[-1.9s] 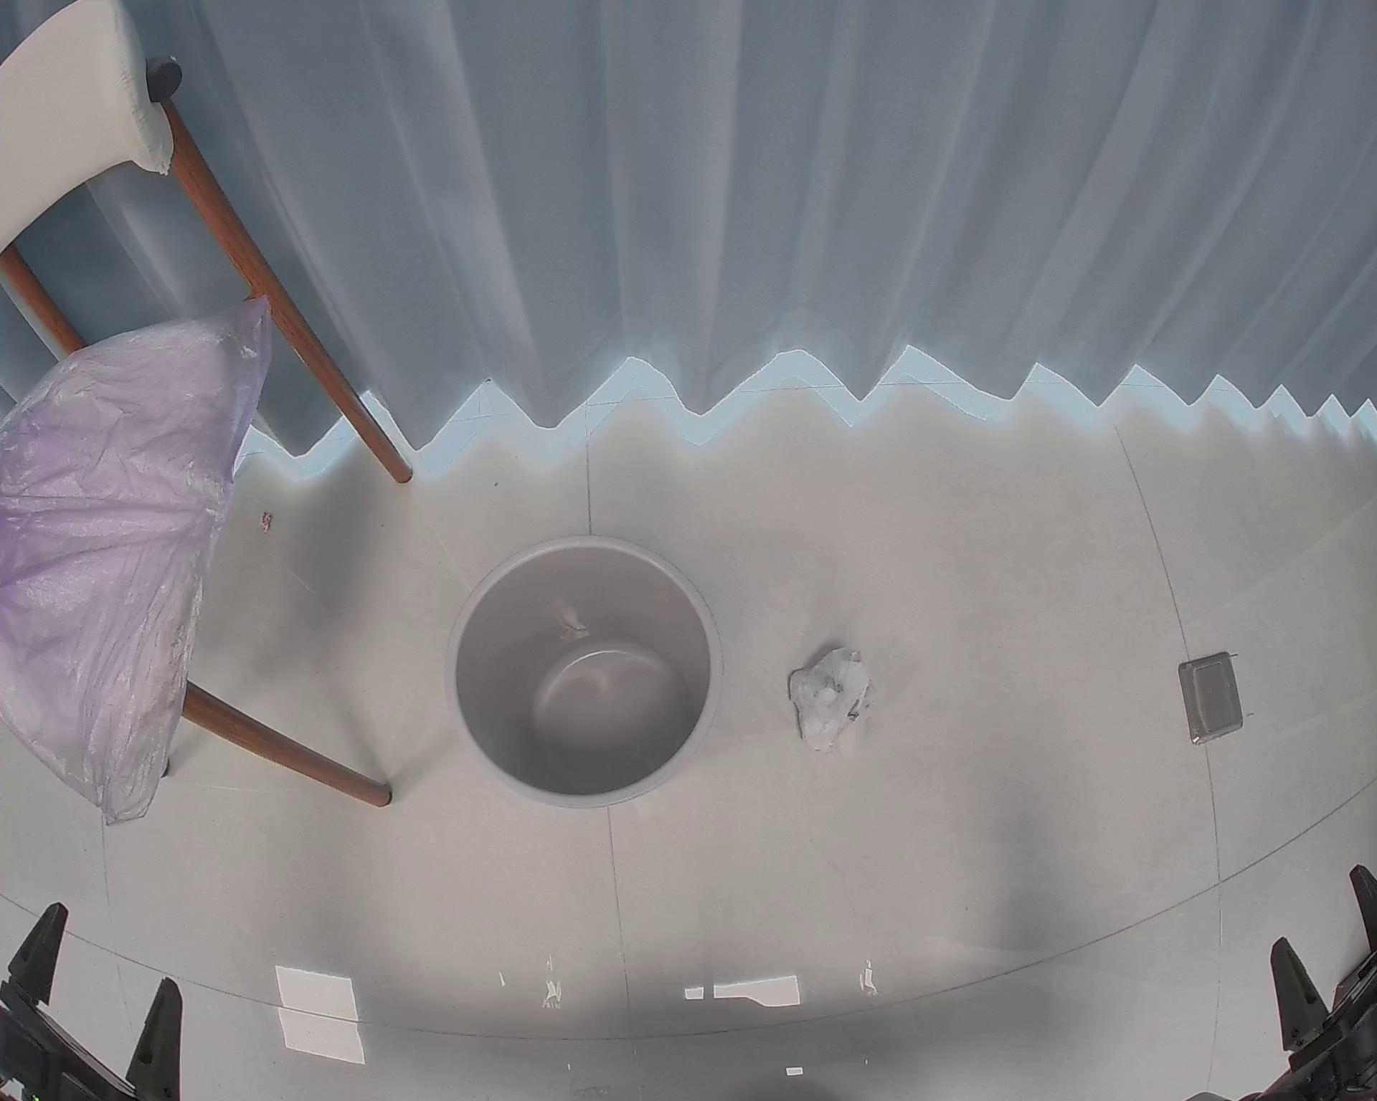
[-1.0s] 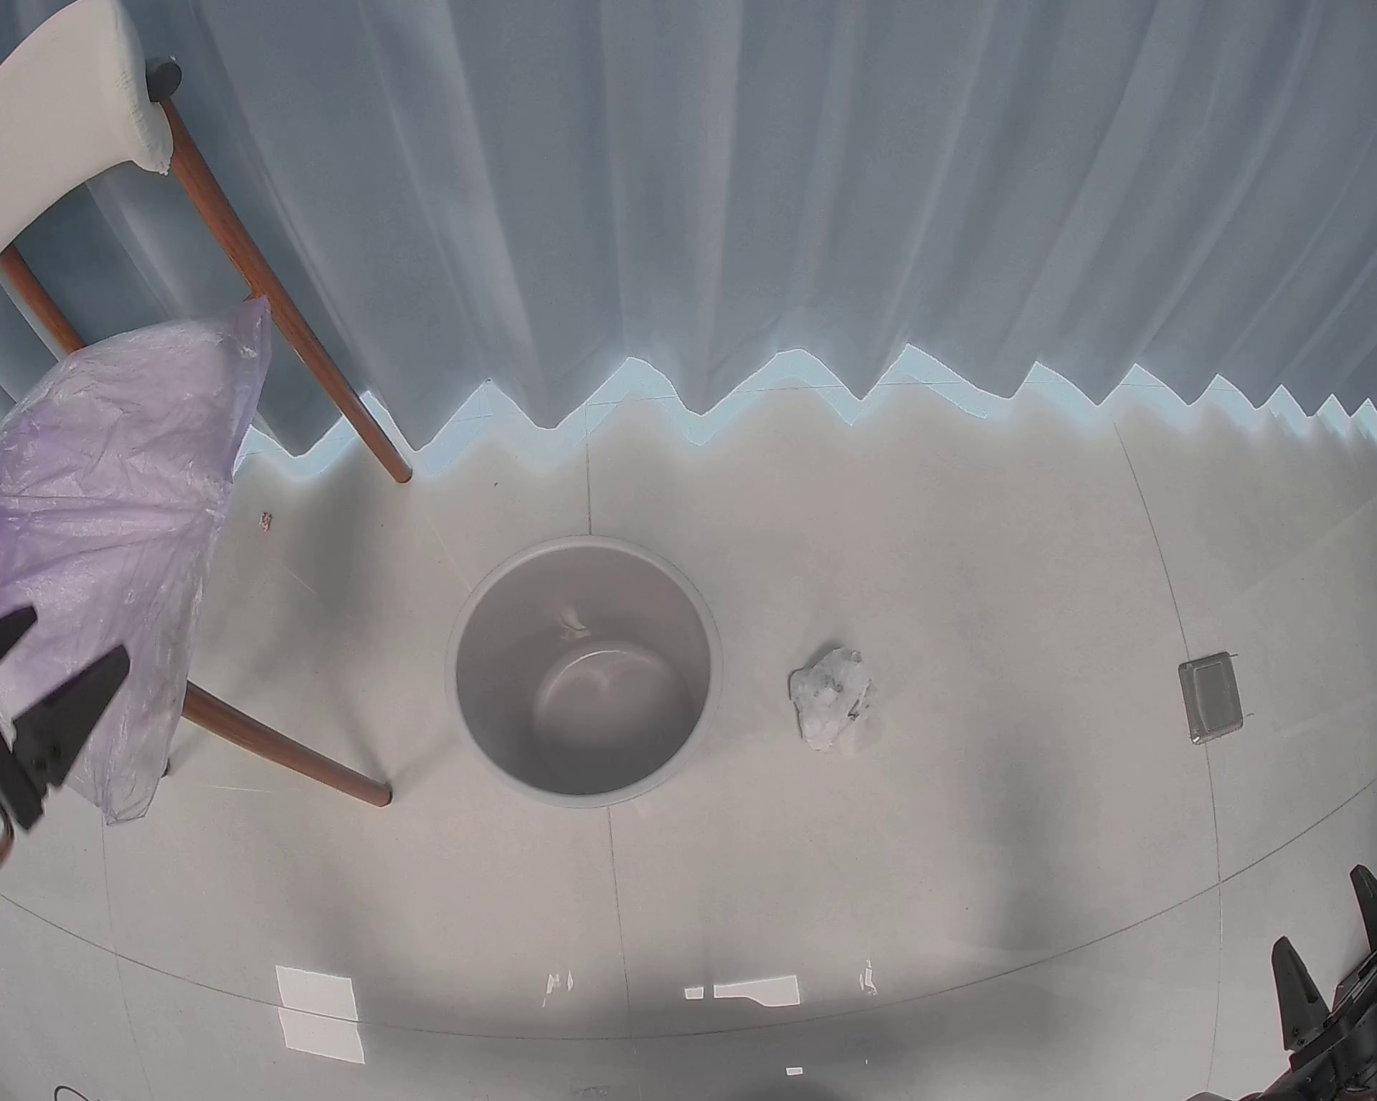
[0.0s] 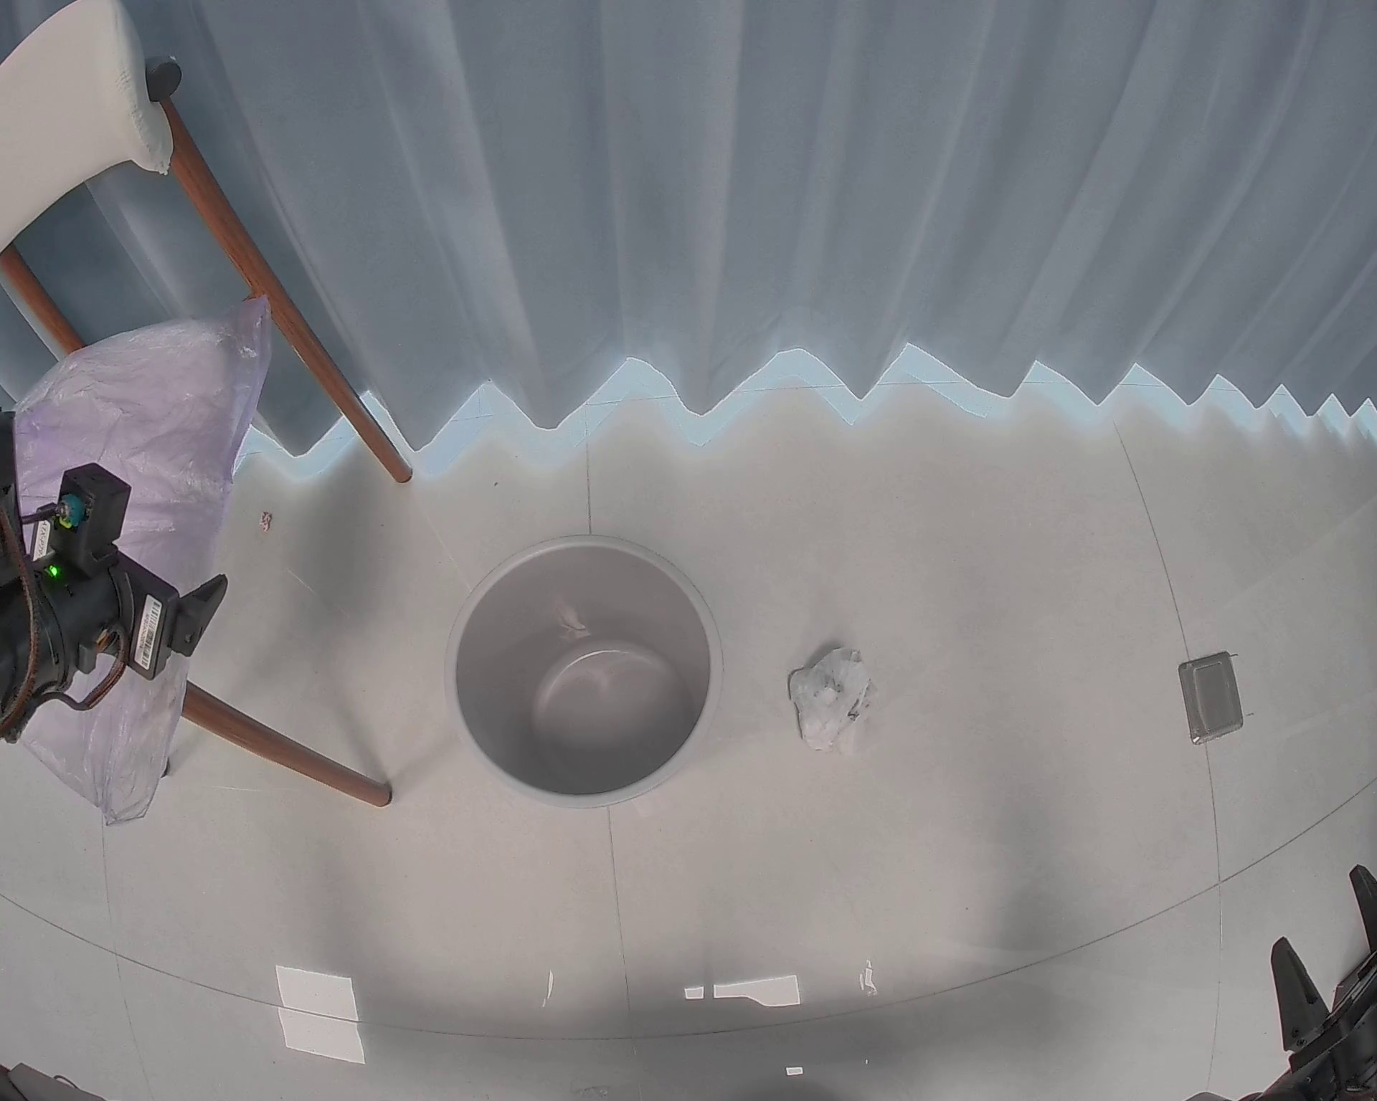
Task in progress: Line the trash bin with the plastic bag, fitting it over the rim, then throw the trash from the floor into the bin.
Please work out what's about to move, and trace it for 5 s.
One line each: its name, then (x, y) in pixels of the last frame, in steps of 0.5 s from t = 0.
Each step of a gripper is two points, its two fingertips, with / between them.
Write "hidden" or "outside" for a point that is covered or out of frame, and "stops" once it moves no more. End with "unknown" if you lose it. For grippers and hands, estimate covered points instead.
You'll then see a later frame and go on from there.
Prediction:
purple plastic bag: (112, 546) (112, 546) (112, 544) (123, 537) (181, 535) (238, 534) (398, 564) (486, 586) (503, 600) (521, 645) (542, 713)
robot's left gripper: (111, 513)/(215, 578) (149, 465)/(253, 522) (185, 503)/(210, 519) (160, 504)/(166, 506) (160, 450)/(164, 447) (171, 320)/(165, 310) (323, 396)/(322, 390) (386, 440)/(389, 439) (376, 445)/(380, 444) (484, 534)/(488, 534) (501, 614)/(506, 615)

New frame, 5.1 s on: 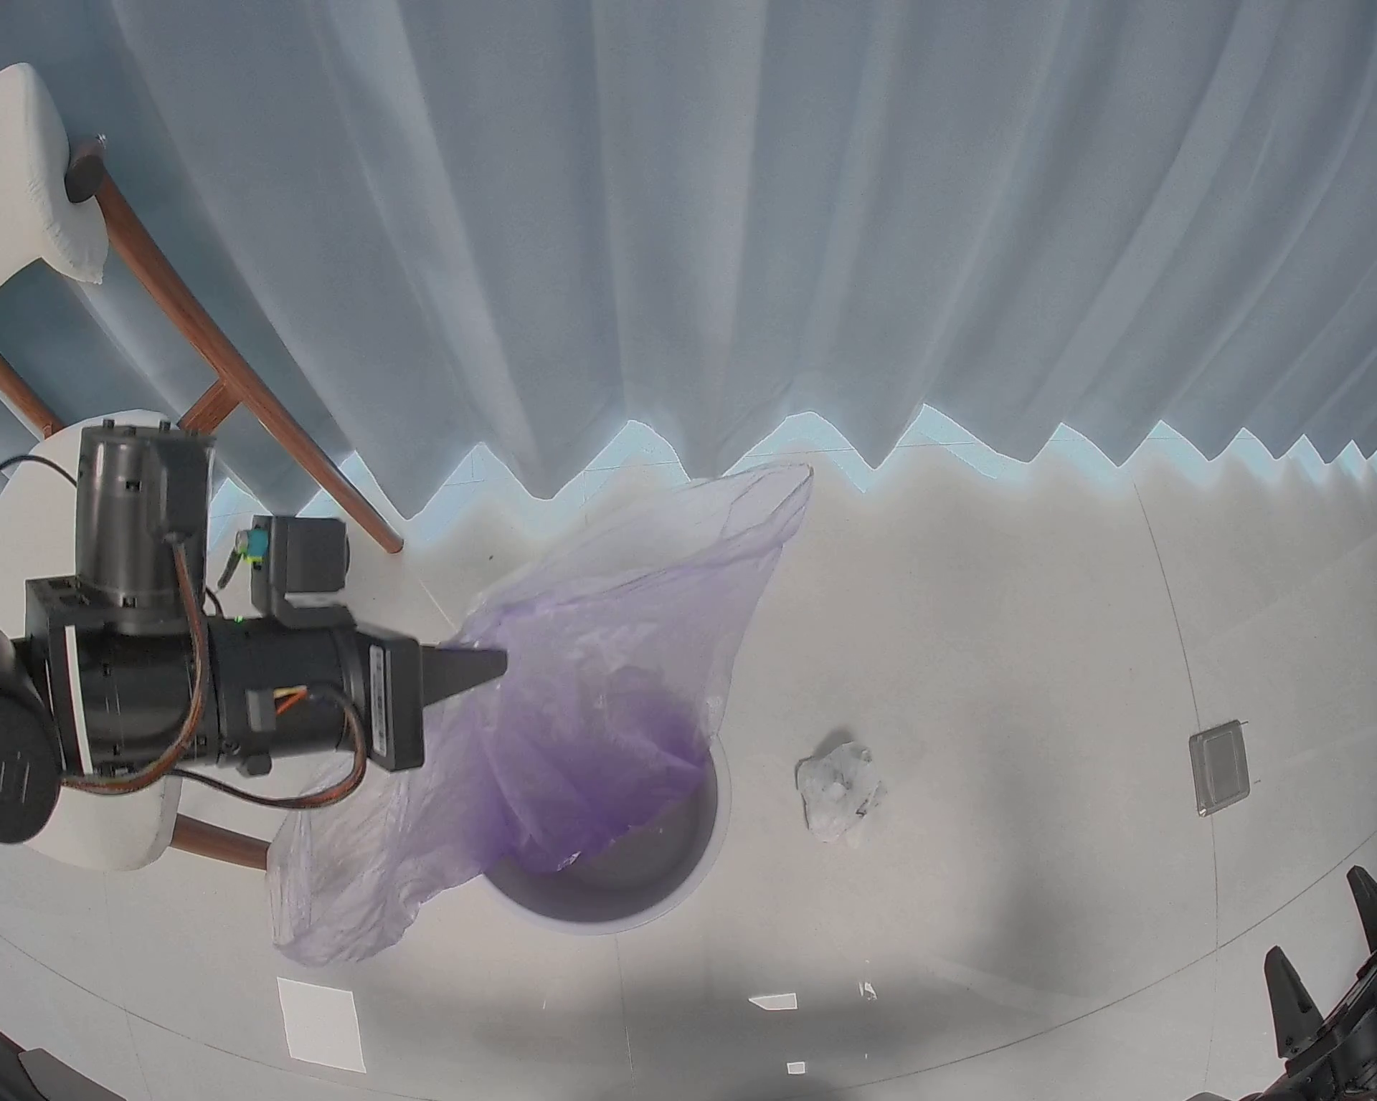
purple plastic bag: (547, 727) (565, 753) (578, 757) (585, 769) (554, 774) (548, 766) stops
robot's left gripper: (494, 655)/(500, 657) (480, 713)/(485, 716) (525, 717)/(530, 720) (546, 696)/(551, 698) (471, 695)/(476, 696) (468, 688)/(473, 689) (464, 685)/(469, 686) (470, 683)/(475, 684) (489, 674)/(494, 675) (500, 657)/(506, 658) (504, 661)/(510, 663)
robot's right gripper: (1270, 958)/(1345, 881) (1297, 937)/(1362, 854) (1295, 726)/(1316, 726) (1015, 653)/(1089, 649) (857, 736)/(946, 705) (796, 652)/(803, 651) (639, 731)/(645, 728) (662, 740)/(668, 738) (788, 745)/(794, 744) (777, 895)/(872, 892) (696, 741)/(803, 787)

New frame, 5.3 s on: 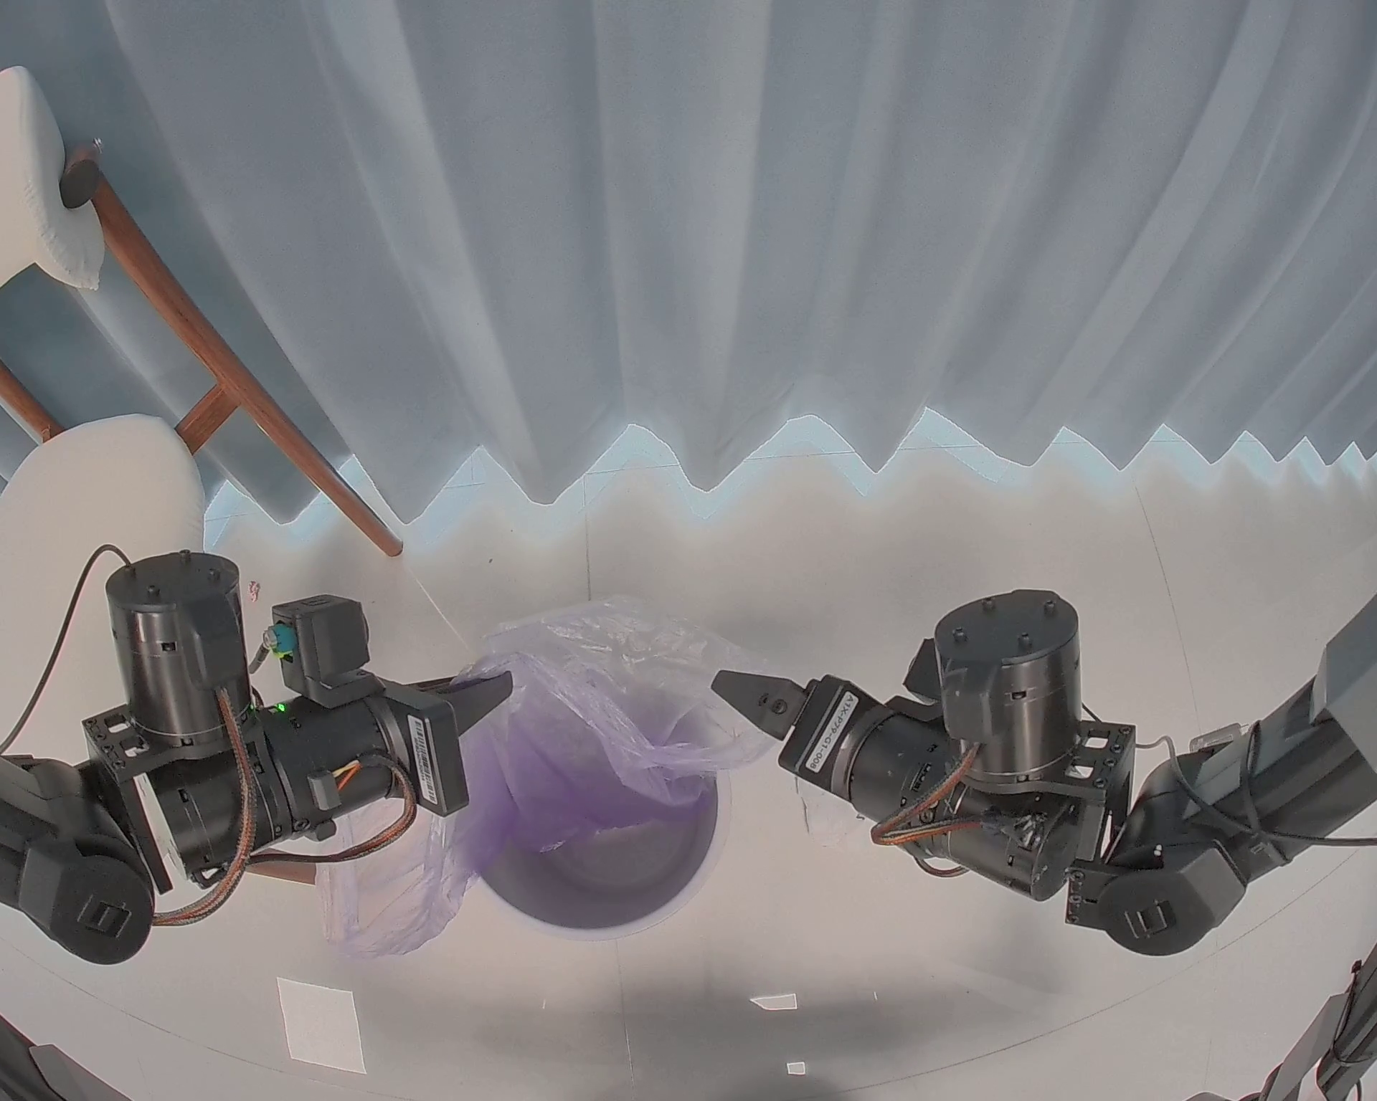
purple plastic bag: (551, 759) (554, 756) (557, 753) (580, 773) (602, 777) (614, 778) (617, 782) (605, 778) (584, 747) (579, 660) (574, 664)
robot's left gripper: (500, 676)/(506, 677) (503, 671)/(509, 673) (505, 669)/(511, 670) (468, 697)/(557, 733) (363, 770)/(467, 812) (319, 807)/(423, 841) (350, 810)/(458, 858) (372, 834)/(474, 877) (407, 749)/(412, 750) (413, 657)/(418, 657) (406, 658)/(411, 658)
robot's right gripper: (719, 692)/(819, 749) (691, 705)/(792, 757) (724, 725)/(729, 728) (784, 661)/(790, 662) (842, 650)/(848, 652) (857, 641)/(862, 643) (848, 635)/(854, 637) (844, 608)/(850, 610) (823, 607)/(828, 609) (773, 533)/(778, 535) (760, 571)/(765, 571)

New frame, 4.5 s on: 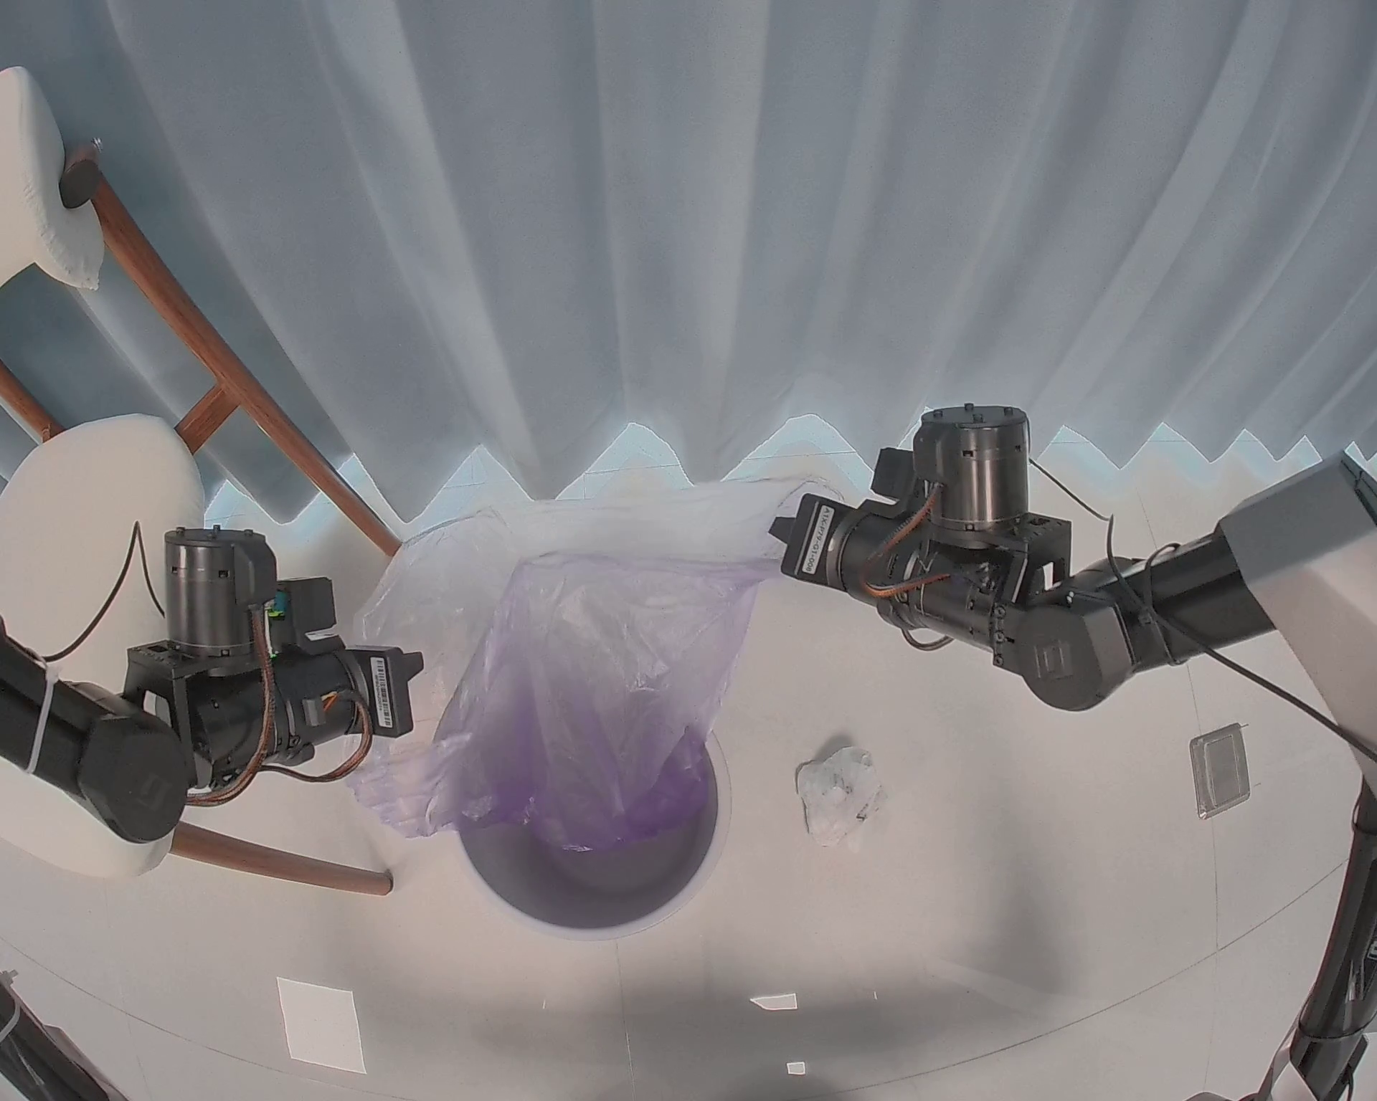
purple plastic bag: (579, 660) (574, 664) (577, 708) (576, 726) (575, 744) (572, 761) (562, 770) (556, 778) (555, 782) (565, 779) (585, 784)
robot's left gripper: (413, 657)/(418, 657) (406, 658)/(411, 658) (404, 704)/(408, 703) (406, 762)/(410, 762) (399, 782)/(403, 781) (399, 781)/(403, 780) (409, 798)/(413, 798) (423, 810)/(427, 810) (428, 816)/(432, 816) (417, 826)/(421, 826) (399, 864)/(403, 864)
robot's right gripper: (773, 533)/(778, 535) (760, 571)/(765, 571) (769, 629)/(774, 629) (768, 692)/(773, 692) (777, 705)/(782, 705) (752, 670)/(823, 703) (649, 652)/(733, 720) (538, 645)/(634, 708) (509, 623)/(598, 682) (605, 700)/(611, 704) (732, 879)/(738, 881)

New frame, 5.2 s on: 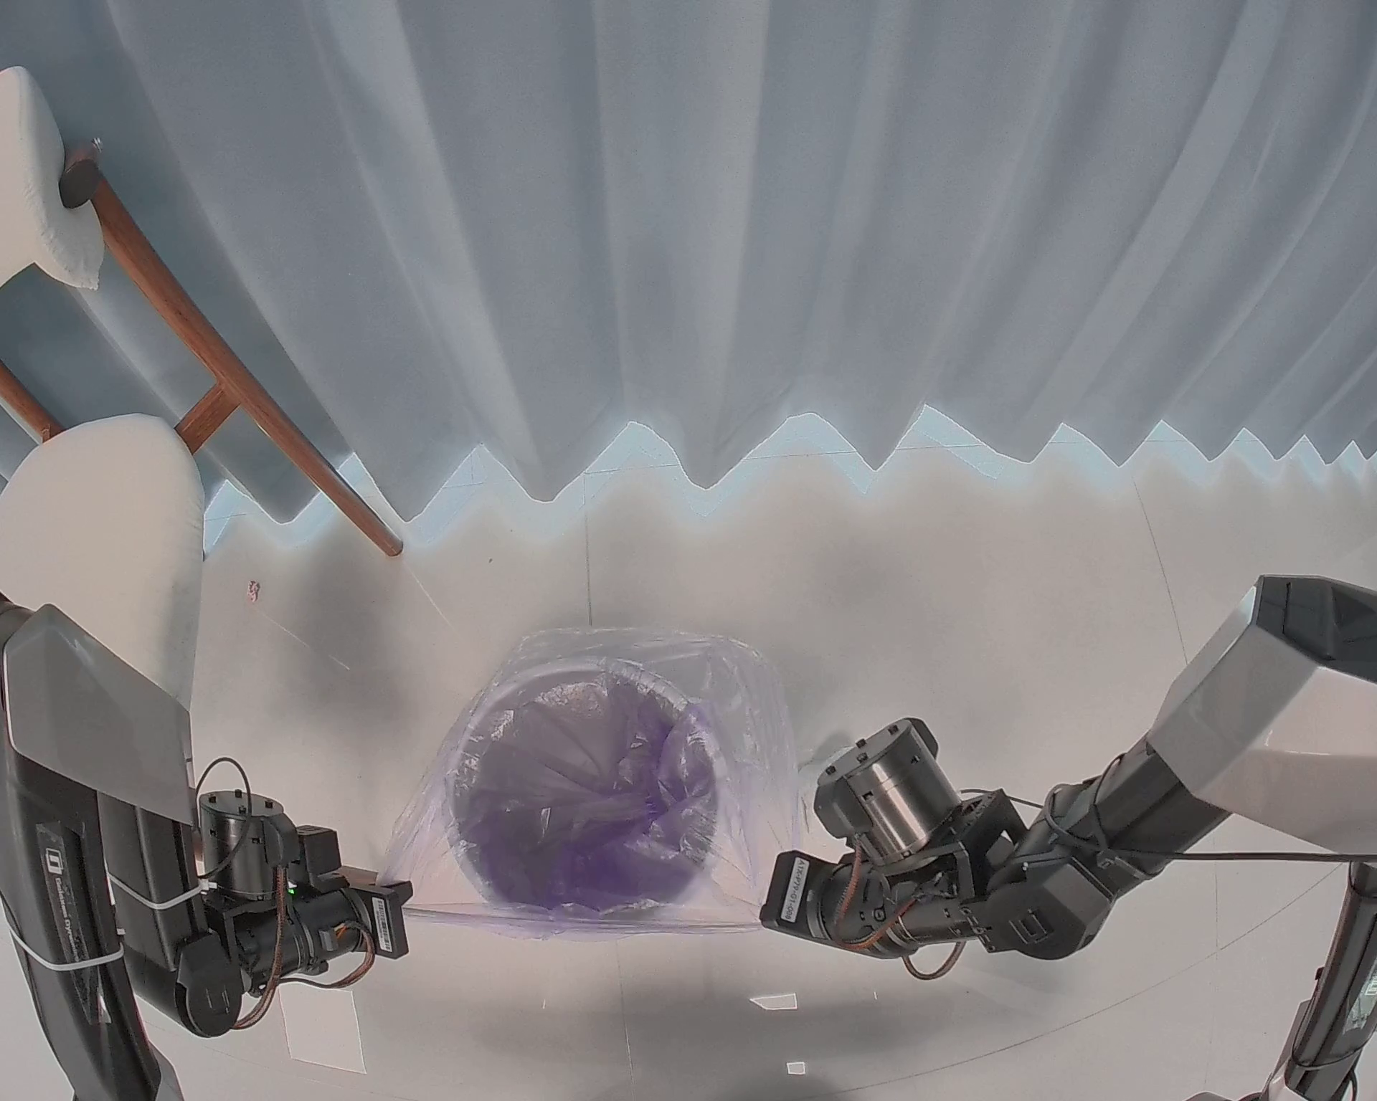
robot's left gripper: (399, 884)/(404, 884) (409, 916)/(413, 918) (414, 906)/(419, 908) (414, 895)/(418, 897) (387, 892)/(454, 920) (362, 847)/(454, 888) (374, 695)/(468, 728) (407, 631)/(498, 659) (414, 642)/(504, 671) (416, 650)/(504, 678) (448, 659)/(472, 667)
robot's right gripper: (769, 918)/(775, 920) (767, 955)/(773, 957) (771, 946)/(777, 946) (783, 909)/(789, 909) (758, 893)/(835, 900) (756, 840)/(853, 849) (728, 735)/(823, 740) (683, 700)/(778, 696) (666, 714)/(760, 704) (655, 725)/(747, 708) (694, 718)/(718, 714)

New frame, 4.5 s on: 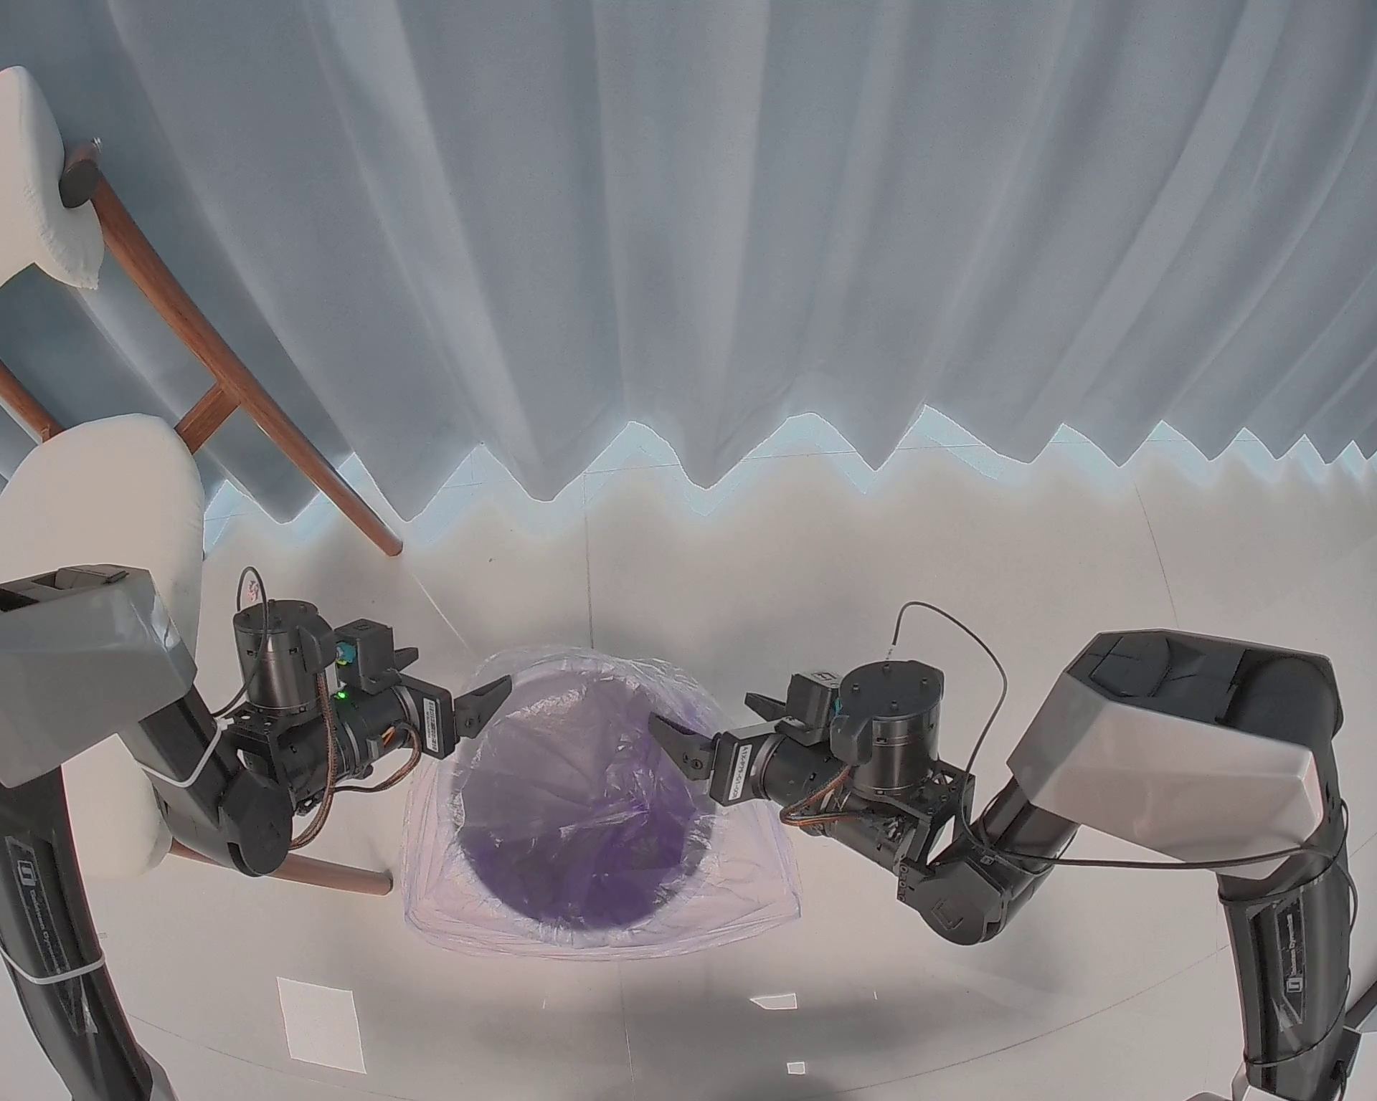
purple plastic bag: (594, 806) (596, 803) (598, 800) (596, 796) (595, 793) (594, 791) (594, 791) (594, 754) (595, 682) (596, 647) (596, 645)
robot's left gripper: (416, 650)/(504, 678) (448, 659)/(472, 667) (463, 650)/(468, 651) (465, 636)/(469, 637) (443, 654)/(447, 654) (439, 673)/(448, 673) (384, 627)/(465, 620) (371, 634)/(458, 630) (307, 598)/(397, 580) (265, 606)/(349, 577) (207, 586)/(276, 548)
robot's right gripper: (655, 725)/(747, 708) (694, 718)/(718, 714) (722, 694)/(728, 694) (708, 663)/(713, 663) (721, 665)/(726, 665) (708, 675)/(739, 679) (725, 662)/(799, 695) (856, 661)/(932, 698) (912, 687)/(991, 719) (821, 719)/(910, 723) (746, 677)/(832, 699)

